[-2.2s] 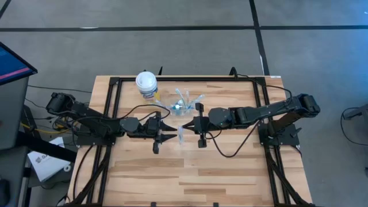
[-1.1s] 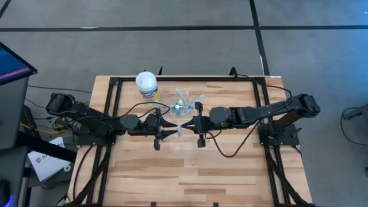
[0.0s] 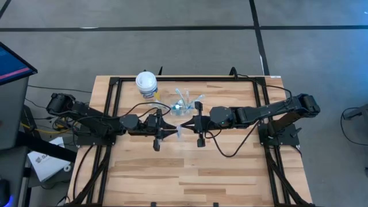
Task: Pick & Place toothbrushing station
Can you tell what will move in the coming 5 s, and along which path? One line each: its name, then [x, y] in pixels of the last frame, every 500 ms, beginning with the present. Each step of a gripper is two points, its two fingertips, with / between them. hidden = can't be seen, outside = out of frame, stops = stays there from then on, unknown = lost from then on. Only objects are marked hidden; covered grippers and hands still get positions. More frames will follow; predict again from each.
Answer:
blue and white toothbrush: [179, 133] [179, 133] [178, 132] [175, 126] [171, 117] [167, 104] [166, 98] [168, 95] [170, 95] [172, 96] [173, 97]
robot's left gripper: [178, 128]/[178, 131] [178, 131]/[178, 131] [178, 129]/[178, 129] [176, 125]/[176, 125] [169, 114]/[169, 114] [165, 101]/[165, 101] [164, 92]/[164, 92] [167, 90]/[167, 90] [169, 91]/[169, 91] [171, 93]/[171, 93] [172, 94]/[172, 94]
robot's right gripper: [180, 126]/[180, 126] [180, 125]/[180, 125] [180, 124]/[180, 121] [184, 122]/[184, 117] [189, 123]/[189, 118] [190, 127]/[189, 122] stops

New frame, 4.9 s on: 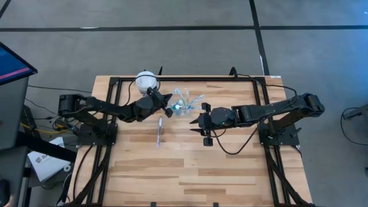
robot's left gripper: [172, 94]/[172, 94] [172, 94]/[172, 94] [171, 93]/[173, 96] [172, 92]/[174, 95] [173, 108]/[174, 111] [168, 126]/[170, 129] [159, 132]/[160, 134] [156, 139]/[157, 141] [155, 140]/[155, 141] [156, 136]/[156, 137] [151, 146]/[151, 147]

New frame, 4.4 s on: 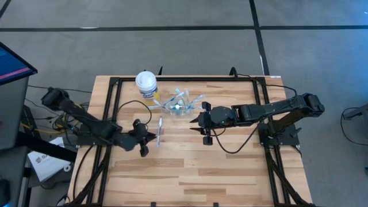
purple and white toothbrush: [159, 132] [159, 132] [159, 132] [159, 132] [159, 132] [160, 132] [160, 133] [160, 134] [163, 132] [165, 131] [168, 129]
robot's left gripper: [156, 135]/[157, 136] [152, 145]/[152, 146] [152, 149]/[152, 150] [153, 150]/[154, 154] [154, 148]/[155, 153] [155, 147]/[157, 151] [157, 145]/[158, 146] [159, 150]/[159, 150] [161, 145]/[161, 145] [162, 138]/[162, 138] [168, 129]/[168, 129]

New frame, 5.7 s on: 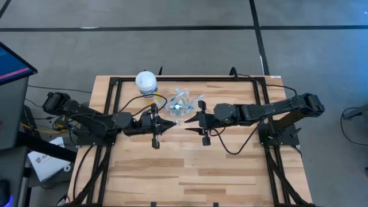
purple and white toothbrush: [175, 123] [178, 122] [181, 122] [181, 122] [181, 121] [181, 117] [182, 113] [183, 105] [184, 94] [184, 88] [183, 89]
robot's right gripper: [185, 129]/[185, 123] [185, 129]/[184, 123] [183, 124]/[182, 119] [178, 127]/[178, 122] [179, 126]/[179, 122] [179, 124]/[179, 123] [180, 119]/[180, 119] [181, 105]/[181, 105] [183, 93]/[183, 92] [182, 89]/[182, 89] [181, 88]/[181, 88]

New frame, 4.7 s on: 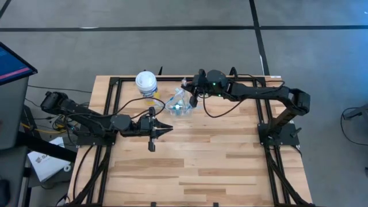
purple and white toothbrush: [183, 86] [182, 90] [183, 93] [184, 95] [185, 97] [186, 99] [186, 99] [186, 100] [186, 103] [189, 106] [191, 108]
robot's right gripper: [182, 86]/[182, 86] [180, 90]/[180, 90] [181, 92]/[181, 92] [180, 97]/[180, 97] [182, 99]/[182, 99] [182, 101]/[183, 100] [183, 101]/[183, 101] [183, 102]/[183, 102] [182, 105]/[182, 103] [180, 105]/[181, 103] [182, 104]/[183, 99]

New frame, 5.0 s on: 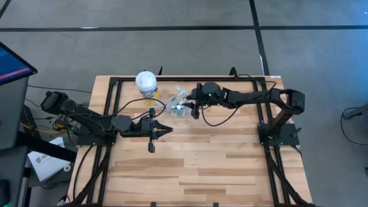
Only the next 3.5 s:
robot's left gripper: [173, 129]/[173, 130] [173, 129]/[173, 130] [173, 129]/[173, 130] [171, 126]/[171, 127] [159, 120]/[159, 120] [141, 112]/[142, 113] [141, 116]/[141, 117] [144, 125]/[144, 126]
robot's right gripper: [182, 104]/[183, 99] [184, 102]/[185, 96] [197, 99]/[197, 94] [202, 111]/[202, 107] [215, 118]/[215, 116] [226, 119]/[226, 116] [231, 114]/[232, 111] [230, 120]/[230, 117]

